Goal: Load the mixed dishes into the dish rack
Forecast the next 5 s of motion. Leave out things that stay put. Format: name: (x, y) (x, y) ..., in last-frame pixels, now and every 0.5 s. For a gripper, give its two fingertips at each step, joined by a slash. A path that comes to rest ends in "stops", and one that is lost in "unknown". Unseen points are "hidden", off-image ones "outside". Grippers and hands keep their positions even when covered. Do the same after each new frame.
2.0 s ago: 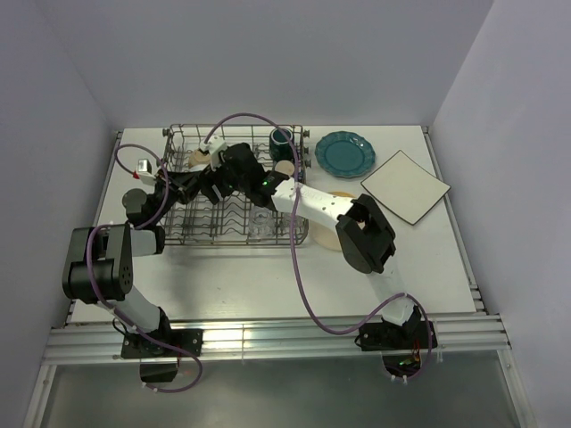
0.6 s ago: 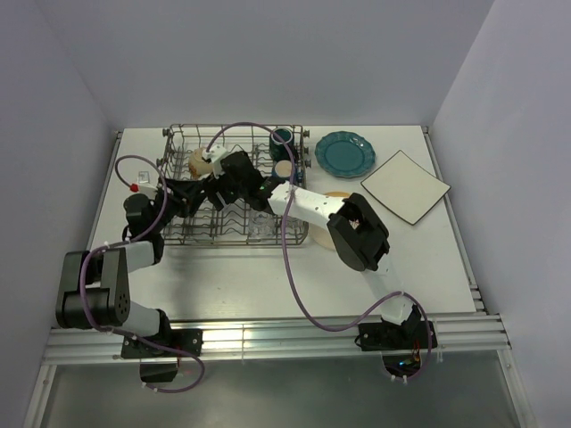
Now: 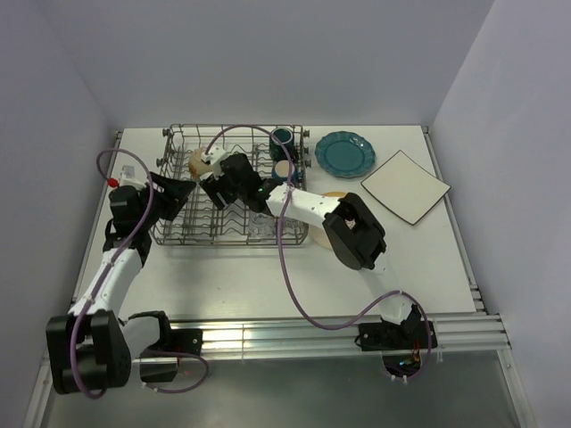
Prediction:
robot's left gripper: (185, 198)/(193, 183) (155, 205)/(171, 191) (138, 225)/(157, 211) (136, 243)/(155, 229) (136, 248)/(154, 233) (135, 248)/(153, 233) (135, 248)/(153, 233) (139, 242)/(159, 228) (167, 227)/(186, 215) (180, 225)/(199, 215) (207, 230)/(227, 222)
robot's right gripper: (212, 196)/(229, 180) (210, 196)/(225, 178) (204, 204)/(214, 183) (198, 213)/(203, 191) (197, 216)/(202, 191) (197, 224)/(201, 197) (186, 230)/(193, 201) (164, 222)/(176, 195) (237, 191)/(244, 175) (330, 171)/(344, 167) (370, 186)/(384, 196)

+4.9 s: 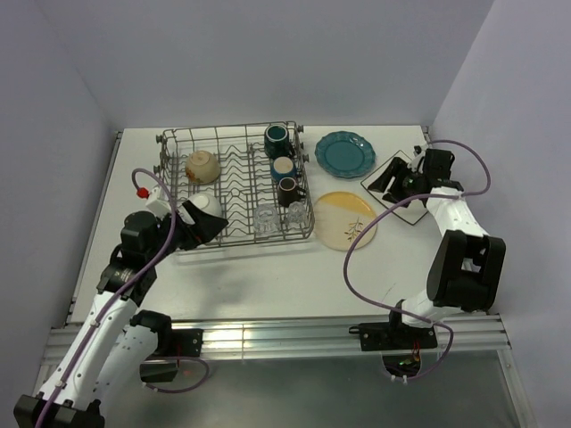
robot's left gripper: (206, 228)/(226, 221) (212, 232)/(229, 224) (222, 232)/(237, 223) (254, 237)/(272, 230) (298, 243)/(320, 241) (327, 240)/(351, 256) (330, 234)/(347, 257) (341, 224)/(351, 239) (343, 222)/(349, 230) stops
robot's right gripper: (369, 187)/(383, 197) (374, 203)/(383, 209) (374, 222)/(378, 225) (376, 223)/(376, 223) (381, 219)/(381, 219) (380, 219)/(380, 220) (379, 216)/(379, 217) (378, 218)/(379, 218) (379, 212)/(379, 213) (374, 209)/(378, 213) (366, 209)/(371, 216)

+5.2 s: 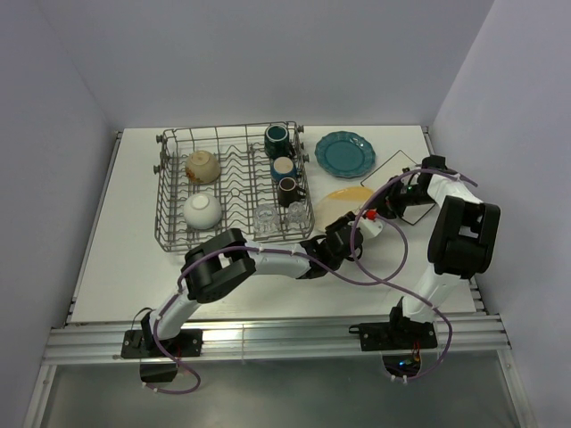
yellow and cream plate: (345, 210) (345, 210) (347, 209) (353, 203) (357, 176) (333, 141) (297, 129) (263, 126) (242, 138) (236, 145) (234, 149)
robot's left gripper: (343, 220)/(350, 228) (343, 220)/(350, 228) (341, 222)/(359, 242) (340, 215)/(360, 238) (320, 220)/(341, 243) (286, 204)/(315, 223) (214, 217)/(242, 219) (207, 228)/(235, 226) (196, 234)/(222, 230) (185, 237)/(210, 231) (183, 238)/(209, 232)
robot's right gripper: (363, 208)/(367, 214) (361, 208)/(362, 211) (366, 207)/(367, 210) (370, 202)/(372, 205) (375, 175)/(376, 178) (353, 143)/(355, 145) (309, 111)/(312, 111) (274, 121)/(277, 118) (247, 137)/(249, 133) (240, 140)/(240, 136) (237, 142)/(237, 138)

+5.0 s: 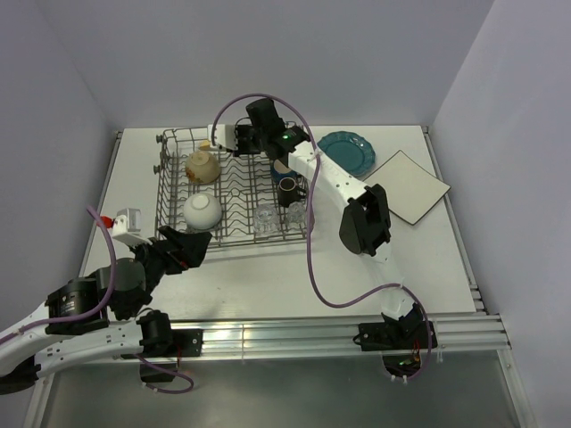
yellow and cream plate: (234, 149) (234, 155) (236, 160) (235, 158) (234, 158) (236, 164) (235, 170) (234, 176) (235, 177) (231, 175) (231, 173)
robot's right gripper: (237, 143)/(237, 139) (239, 150)/(238, 146) (240, 157)/(240, 153) (239, 152)/(239, 148) (241, 154)/(241, 149) (244, 161)/(243, 156) (241, 165)/(241, 161) (239, 171)/(238, 167) (239, 172)/(239, 168) (234, 168)/(234, 157) (232, 164)/(232, 145)

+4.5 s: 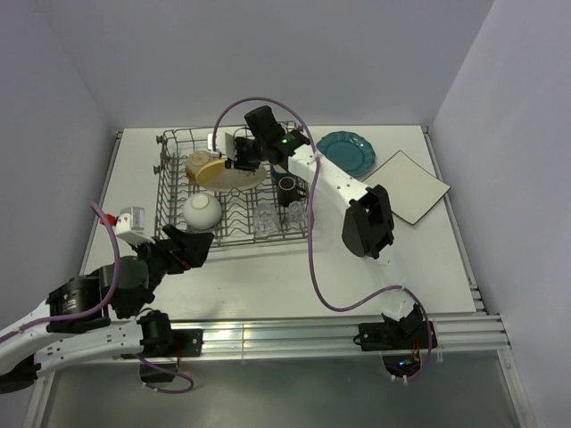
robot's left gripper: (185, 238)/(212, 233) (185, 238)/(212, 233) (187, 239)/(214, 234) (187, 238)/(214, 233) (187, 238)/(215, 233) (181, 239)/(203, 232) (186, 241)/(206, 232) (197, 240)/(221, 230) (203, 233)/(229, 224) (203, 221)/(230, 210) (211, 211)/(239, 201)
robot's right gripper: (234, 167)/(234, 155) (231, 164)/(232, 144) (230, 156)/(233, 134) (231, 154)/(235, 132) (230, 153)/(235, 131) (274, 129)/(293, 107) (350, 177)/(364, 185) (366, 158)/(374, 167) (373, 158)/(381, 166) (369, 161)/(375, 168) (363, 161)/(368, 168)

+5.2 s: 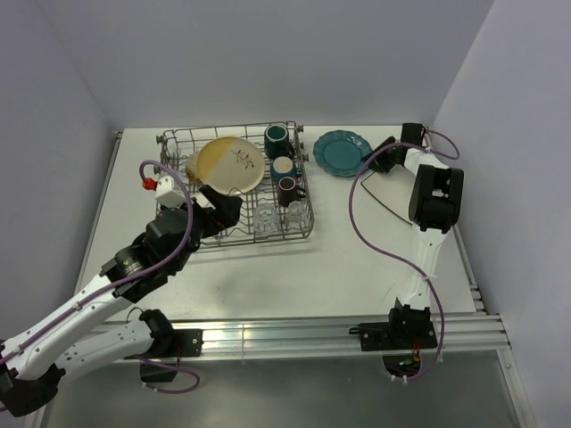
teal scalloped plate: (343, 153) (337, 151) (338, 145) (342, 142) (343, 138) (342, 133) (337, 135) (328, 143) (317, 151) (309, 160) (308, 176)
robot's left gripper: (212, 208)/(239, 198) (217, 207)/(244, 198) (224, 203)/(250, 194) (231, 198)/(256, 190) (254, 195)/(277, 186) (271, 178)/(291, 166) (283, 167)/(301, 154) (291, 158)/(307, 146) (293, 158)/(295, 156) (284, 166)/(286, 165) (282, 182)/(284, 181)
robot's right gripper: (362, 160)/(366, 166) (357, 158)/(359, 161) (359, 153)/(359, 155) (363, 152)/(363, 153) (364, 149)/(364, 151) (364, 145)/(364, 146) (363, 147)/(363, 149) (351, 157)/(351, 159) (344, 164)/(344, 165) (339, 156)/(340, 159) (321, 153)/(322, 156)

